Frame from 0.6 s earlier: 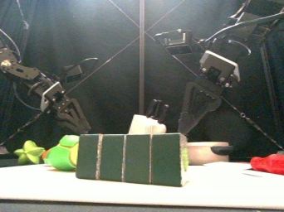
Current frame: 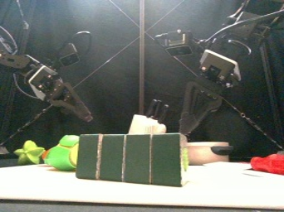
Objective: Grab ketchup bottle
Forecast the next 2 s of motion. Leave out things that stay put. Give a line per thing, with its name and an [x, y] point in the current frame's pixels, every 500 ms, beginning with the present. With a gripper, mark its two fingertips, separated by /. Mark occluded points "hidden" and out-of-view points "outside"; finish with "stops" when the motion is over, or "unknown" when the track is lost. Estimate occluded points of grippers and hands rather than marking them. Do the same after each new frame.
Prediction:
left gripper: [88, 122]/[92, 119] [88, 119]/[92, 117] [96, 102]/[100, 99] [92, 92]/[94, 85] [91, 93]/[93, 85]
right gripper: [185, 137]/[181, 134] [223, 137]/[214, 136] [253, 133]/[242, 132] [274, 151]/[257, 150] [271, 166]/[262, 161]

